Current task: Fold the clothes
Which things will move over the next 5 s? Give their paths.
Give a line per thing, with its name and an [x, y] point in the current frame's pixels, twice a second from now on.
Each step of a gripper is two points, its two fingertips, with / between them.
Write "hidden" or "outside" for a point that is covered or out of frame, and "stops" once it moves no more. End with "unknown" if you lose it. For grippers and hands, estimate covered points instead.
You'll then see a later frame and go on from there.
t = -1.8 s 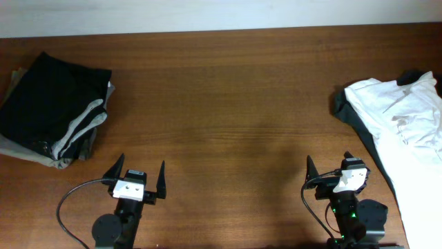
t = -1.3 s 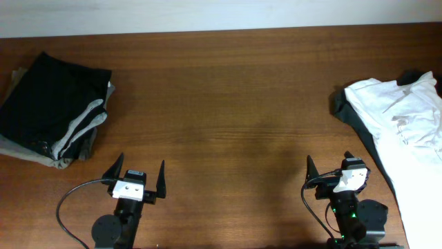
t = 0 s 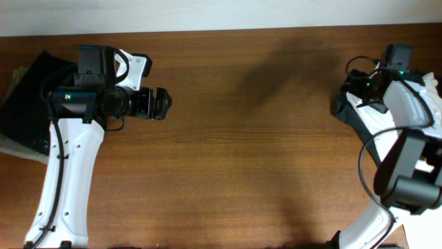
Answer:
white T-shirt: [410, 144] [410, 144] [382, 131] [276, 141] [276, 141] [265, 138] [218, 128] stops
robot's left gripper: [134, 97]/[168, 101] [134, 97]/[168, 101] [130, 92]/[164, 96] [84, 69]/[128, 71] [199, 82]/[199, 82] [197, 92]/[197, 92] [126, 77]/[126, 77] [122, 56]/[125, 55] [123, 57]/[126, 57] [125, 58]/[131, 57] [124, 58]/[132, 57]
robot's right gripper: [345, 86]/[371, 100] [355, 99]/[355, 99] [338, 31]/[338, 32] [219, 73]/[247, 65] [302, 67]/[334, 69] [291, 74]/[321, 76] [295, 96]/[320, 99] [315, 129]/[334, 138] [312, 133]/[324, 140] [319, 123]/[329, 129] [329, 93]/[329, 93]

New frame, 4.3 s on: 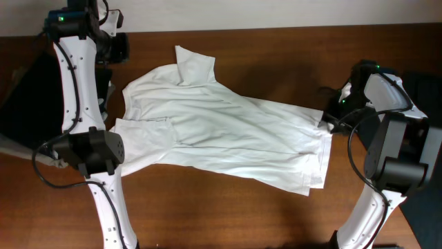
white T-shirt: [218, 128] [219, 127] [220, 127] [220, 127] [220, 127] [222, 124] [213, 114] [213, 114] [212, 117] stops
robot's left gripper: [122, 58]/[128, 57] [124, 58]/[132, 57] [124, 61]/[133, 60] [85, 50]/[105, 50] [181, 81]/[182, 82] [179, 74]/[179, 74] [133, 60]/[142, 61] [123, 102]/[134, 101] [144, 145]/[144, 145] [144, 170]/[146, 170] [141, 124]/[154, 124]
robot's right gripper: [318, 125]/[330, 131] [321, 126]/[321, 126] [337, 83]/[352, 95] [346, 104]/[351, 107] [316, 145]/[316, 145] [333, 161]/[333, 161] [307, 118]/[307, 118] [307, 122]/[307, 123] [300, 118]/[300, 118] [299, 98]/[303, 101] [318, 111]/[327, 116]

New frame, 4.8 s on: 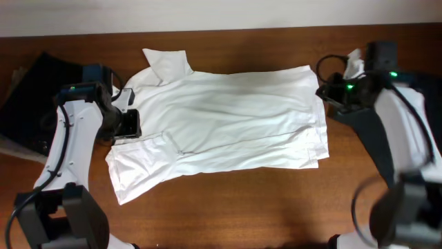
white T-shirt: [212, 120] [211, 120] [211, 120] [210, 119] [210, 118] [215, 123] [221, 131] [221, 128] [222, 115] stops
robot's left gripper: [125, 135]/[140, 133] [160, 132]/[171, 135] [160, 136]/[160, 136] [151, 132]/[151, 132] [148, 131]/[148, 131] [140, 149]/[140, 149] [144, 154]/[154, 154] [158, 113]/[158, 113] [158, 81]/[160, 81] [121, 70]/[126, 70] [131, 133]/[148, 133]
robot's right gripper: [317, 93]/[325, 97] [320, 121]/[330, 126] [330, 127]/[343, 134] [301, 127]/[311, 130] [306, 133]/[306, 133] [341, 184]/[342, 185] [334, 138]/[343, 144] [307, 127]/[307, 127] [319, 106]/[322, 108] [339, 125]/[347, 129] [308, 176]/[315, 179]

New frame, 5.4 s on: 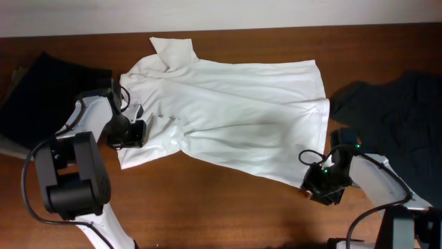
robot's left gripper: [141, 146]/[141, 146] [130, 145]/[130, 145] [127, 140]/[129, 140] [128, 139]/[131, 138] [134, 137]/[138, 136] [134, 138]/[138, 138] [151, 135]/[166, 137] [155, 137]/[155, 137] [145, 173]/[145, 173] [145, 135]/[148, 135] [146, 111]/[146, 111]
robot's right gripper: [300, 189]/[310, 197] [316, 184]/[316, 184] [319, 147]/[319, 147] [312, 155]/[321, 159] [307, 159]/[314, 162] [320, 176]/[320, 176] [327, 177]/[327, 177] [331, 176]/[331, 176] [329, 191]/[329, 191] [327, 176]/[332, 178] [335, 176]/[336, 177]

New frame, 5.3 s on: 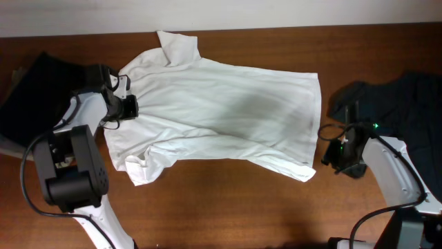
white T-shirt: [209, 112] [209, 117] [208, 121] [208, 125] [214, 123] [220, 121] [212, 119] [211, 118] [211, 118] [213, 121] [214, 123]
robot's left gripper: [131, 112]/[136, 111] [154, 131]/[159, 131] [153, 166]/[153, 166] [125, 186]/[125, 186] [124, 158]/[129, 157] [174, 93]/[174, 93] [134, 90]/[134, 90] [133, 91]/[133, 91] [133, 92]/[133, 92] [133, 92]/[133, 92] [143, 95]/[154, 95]
robot's right gripper: [326, 163]/[343, 171] [304, 125]/[306, 126] [325, 103]/[329, 105] [297, 139]/[300, 140] [317, 112]/[325, 117] [300, 121]/[310, 126] [300, 148]/[312, 152] [300, 182]/[308, 186] [303, 173]/[318, 180] [315, 192]/[323, 196] [328, 95]/[338, 99]

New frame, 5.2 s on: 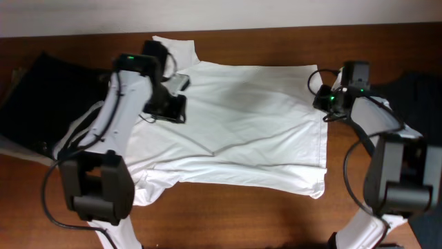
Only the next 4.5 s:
robot's left gripper: [173, 118]/[183, 120] [184, 137]/[194, 140] [153, 115]/[166, 117] [140, 114]/[145, 114] [144, 112]/[144, 112] [132, 104]/[139, 103] [134, 136]/[145, 134] [146, 178]/[146, 178] [121, 183]/[121, 183] [121, 170]/[131, 166]
robot's right gripper: [315, 100]/[322, 103] [313, 82]/[314, 83] [323, 87]/[341, 95] [308, 160]/[325, 168] [316, 191]/[316, 191] [322, 194]/[327, 196] [318, 151]/[335, 159] [310, 122]/[328, 131] [319, 122]/[319, 122] [314, 156]/[327, 162]

